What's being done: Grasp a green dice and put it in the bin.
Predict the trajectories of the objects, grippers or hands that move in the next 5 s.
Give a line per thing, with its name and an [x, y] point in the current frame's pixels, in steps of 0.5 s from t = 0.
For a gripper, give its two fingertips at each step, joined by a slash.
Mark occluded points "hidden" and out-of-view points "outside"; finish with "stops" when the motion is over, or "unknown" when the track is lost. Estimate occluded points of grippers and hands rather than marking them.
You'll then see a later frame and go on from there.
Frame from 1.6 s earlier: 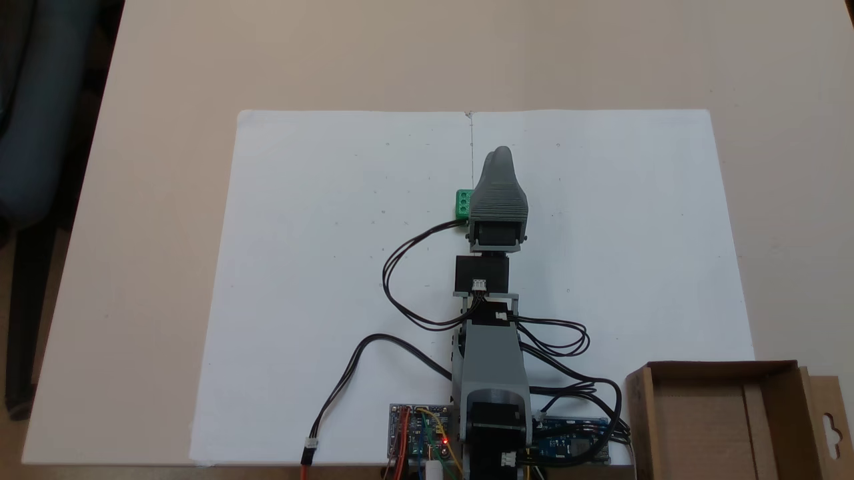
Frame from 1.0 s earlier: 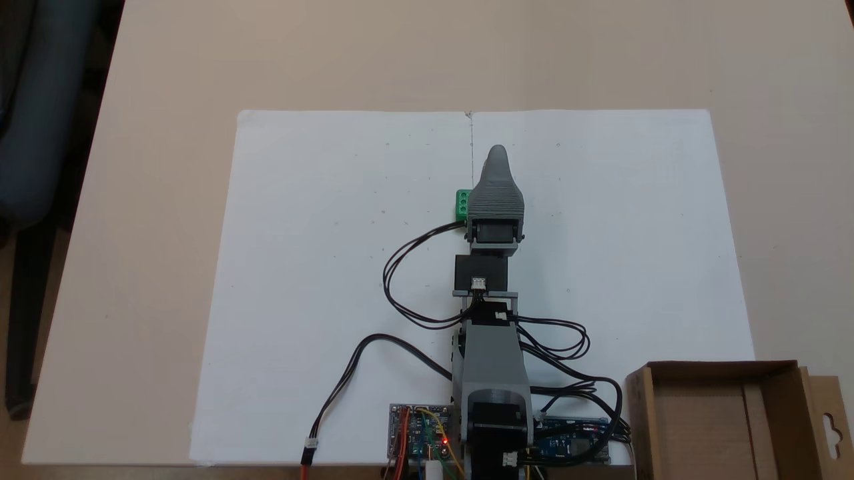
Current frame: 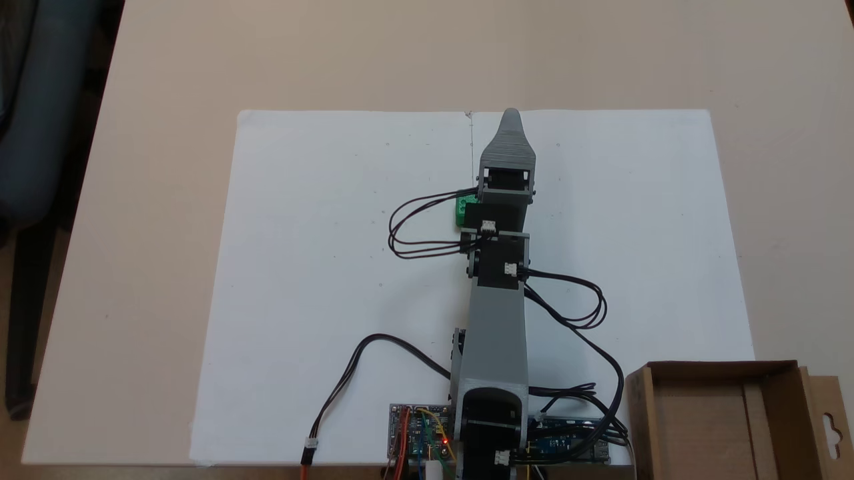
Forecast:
gripper: [512, 87]/[505, 120] [499, 81]/[493, 129] [486, 148]/[484, 202] [499, 122]/[491, 177] [496, 123]/[486, 178] [491, 127]/[480, 177] [478, 110]/[469, 159] [483, 107]/[474, 154] [486, 125]/[476, 172] stops

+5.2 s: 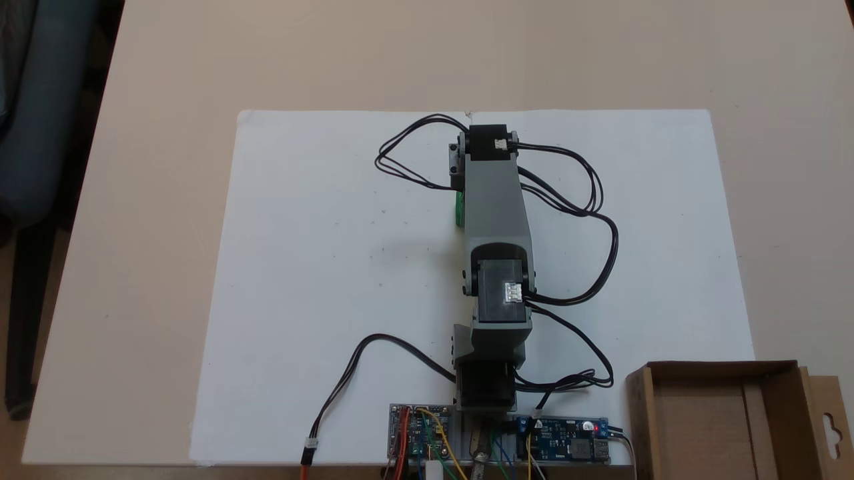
green dice: [474, 208] [474, 208] [474, 208] [474, 208] [474, 208] [474, 208] [475, 207] [476, 196] [495, 162] hidden hidden
gripper: [480, 138]/[475, 183] [469, 142]/[466, 186] [470, 142]/[467, 185] [470, 147]/[467, 188] [470, 150]/[467, 191] [472, 164]/[470, 192] [475, 169]/[473, 191] [477, 133]/[474, 157] [484, 119]/[480, 144] [657, 140]/[640, 162] [828, 342]/[796, 354]

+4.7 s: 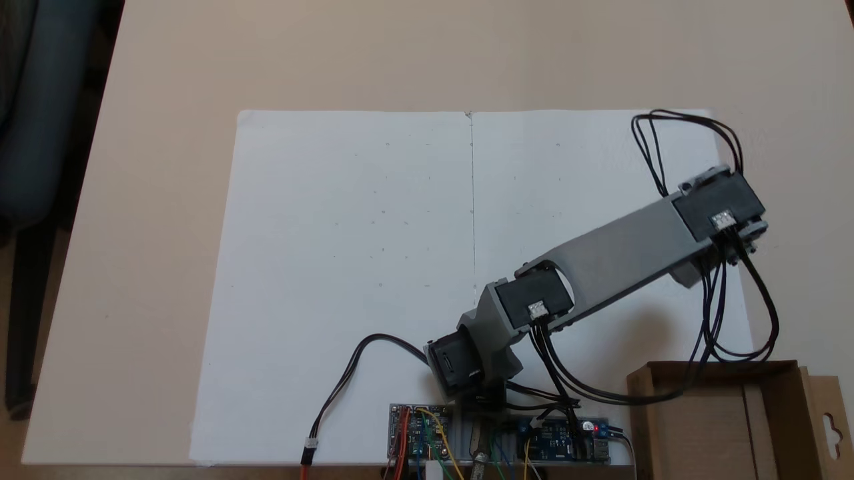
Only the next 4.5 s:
gripper: [754, 219]/[730, 237] [831, 390]/[798, 398] [841, 399]/[786, 410] outside/[794, 305] [667, 5]/[637, 60] [523, 59]/[514, 109] [502, 81]/[496, 124] [500, 116]/[494, 149] [497, 153]/[491, 173] [499, 163]/[492, 161]

